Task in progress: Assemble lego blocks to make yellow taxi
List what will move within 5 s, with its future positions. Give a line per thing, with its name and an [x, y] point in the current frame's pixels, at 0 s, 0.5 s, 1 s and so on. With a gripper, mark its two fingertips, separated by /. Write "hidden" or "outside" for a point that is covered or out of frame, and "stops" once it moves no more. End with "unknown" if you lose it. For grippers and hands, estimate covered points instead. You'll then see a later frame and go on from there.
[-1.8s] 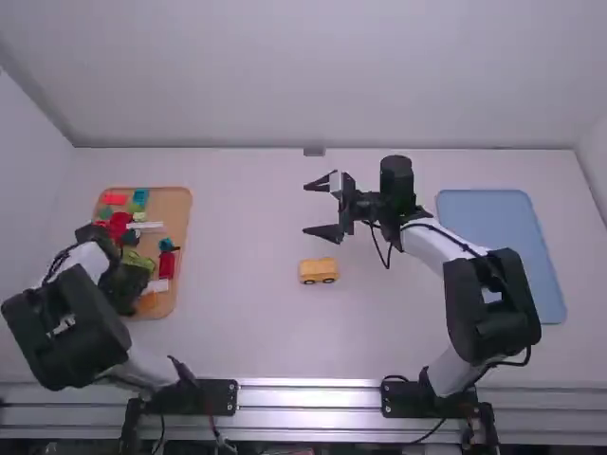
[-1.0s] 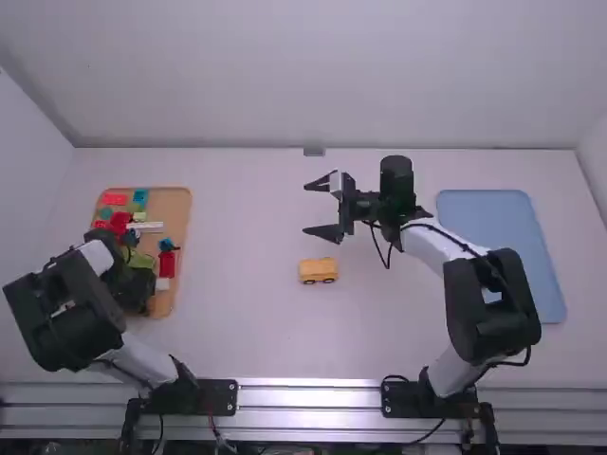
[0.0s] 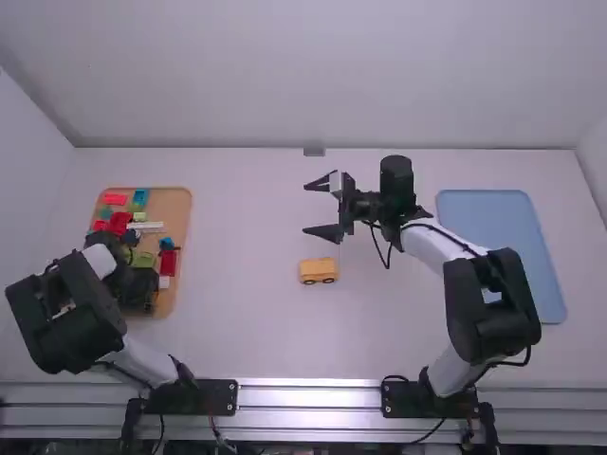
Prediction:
small yellow lego brick: [147, 302] hidden hidden hidden [270, 207] [273, 207] [277, 208] [280, 209] [309, 203] [312, 215] [297, 238]
robot's left gripper: [152, 311]/[157, 293] [155, 306]/[157, 296] [146, 293]/[150, 283] [174, 216]/[183, 212] [267, 210]/[274, 217] [280, 207]/[284, 216] [285, 212]/[288, 220] [280, 201]/[292, 227] [259, 206]/[282, 217] [230, 207]/[263, 213] [152, 212]/[202, 212]
robot's right gripper: [304, 229]/[305, 188] [304, 229]/[305, 188] [303, 226]/[305, 187] [290, 216]/[296, 181] [293, 212]/[291, 182] [279, 218]/[271, 198] [276, 212]/[272, 203] [276, 210]/[273, 201] [311, 176]/[315, 172] [303, 208]/[311, 200] [268, 233]/[271, 222]

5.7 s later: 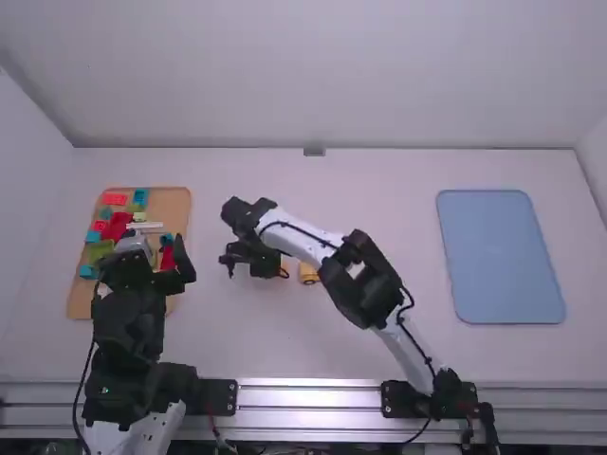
small yellow lego brick: [277, 271] [276, 273] [274, 275] [274, 275] [274, 275] [274, 275] [274, 275] [274, 275] [275, 271] [278, 265] [280, 259]
robot's left gripper: [129, 245]/[179, 236] [129, 246]/[180, 237] [137, 238]/[187, 232] [182, 210]/[226, 218] [252, 212]/[271, 246] [278, 242]/[280, 277] [272, 257]/[278, 292] [267, 264]/[278, 294] [271, 271]/[276, 287] [273, 270]/[275, 280] [276, 257]/[279, 268]
robot's right gripper: [268, 275]/[268, 265] [267, 288]/[268, 261] [256, 260]/[260, 226] [264, 211]/[275, 177] [302, 218]/[323, 181] [336, 247]/[350, 211] [337, 254]/[350, 217] [337, 253]/[350, 216] [329, 256]/[341, 218] [332, 254]/[345, 217] [333, 273]/[344, 236]

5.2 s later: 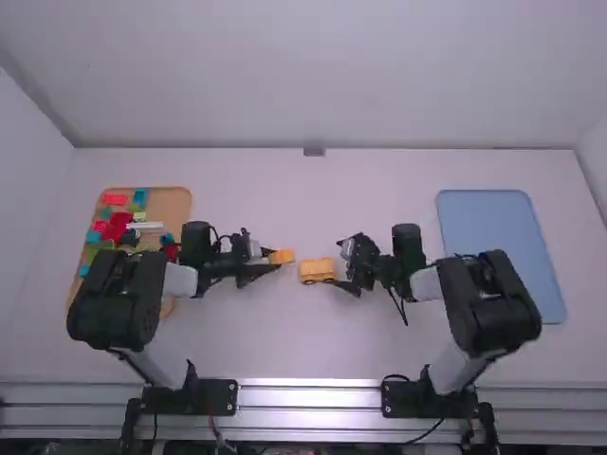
small yellow lego brick: [281, 257] [288, 259] [295, 262] [303, 264] [303, 266] [304, 267] [307, 265] [307, 265] [310, 264] [313, 264] [314, 260]
robot's left gripper: [278, 254]/[280, 265] [292, 261]/[293, 272] [298, 255]/[299, 266] [301, 261]/[302, 272] [301, 262]/[302, 272] [304, 264]/[304, 274] [307, 263]/[307, 273] [307, 264]/[308, 273] [311, 262]/[312, 273] [311, 261]/[312, 271] [313, 256]/[313, 267]
robot's right gripper: [328, 280]/[337, 244] [317, 276]/[320, 241] [320, 286]/[318, 254] [319, 280]/[318, 261] [317, 282]/[315, 262] [315, 283]/[313, 263] [316, 282]/[314, 262] [317, 281]/[315, 262] [319, 279]/[318, 260] stops

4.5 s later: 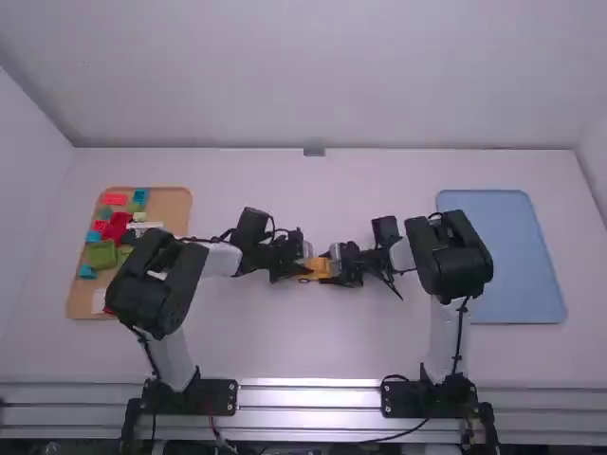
yellow toy car base with wheels: [313, 269] [314, 265] [310, 268] [358, 249] [406, 230] [461, 222] [491, 234] [478, 246] [478, 246] hidden hidden
small yellow lego brick: [313, 264] [314, 260] [311, 263] [359, 244] [407, 225] [462, 216] [494, 229] [483, 242] hidden hidden hidden
robot's left gripper: [311, 261]/[312, 271] [313, 256]/[313, 267] [311, 256]/[312, 273] [279, 225]/[287, 260] [237, 216]/[259, 244] [226, 211]/[254, 235] [224, 211]/[253, 233] [228, 213]/[258, 229] [217, 181]/[256, 195] [181, 176]/[219, 182] [178, 218]/[202, 219]
robot's right gripper: [319, 279]/[318, 259] [320, 276]/[319, 256] [317, 278]/[316, 258] [315, 278]/[314, 258] [359, 238]/[369, 220] [474, 230]/[498, 223] [477, 238]/[503, 240] [461, 236]/[500, 242] [411, 208]/[455, 194] [414, 200]/[455, 190] [436, 219]/[461, 219]

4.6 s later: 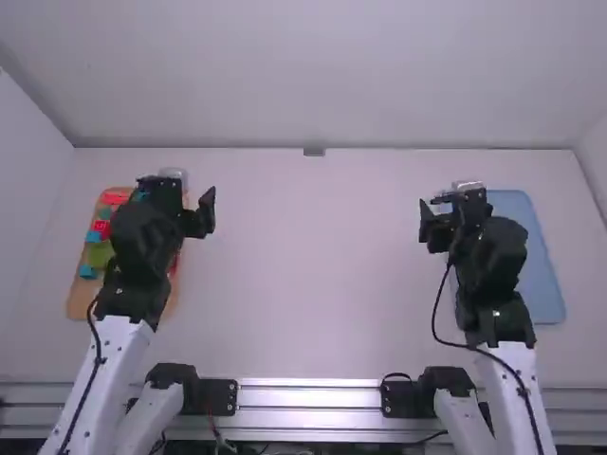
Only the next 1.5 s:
robot's left gripper: [178, 185]/[213, 189] [181, 226]/[201, 228] [194, 257]/[200, 258] [197, 261]/[197, 261]
robot's right gripper: [421, 201]/[460, 194] [436, 228]/[456, 228] [434, 255]/[439, 255] [435, 260]/[435, 260]

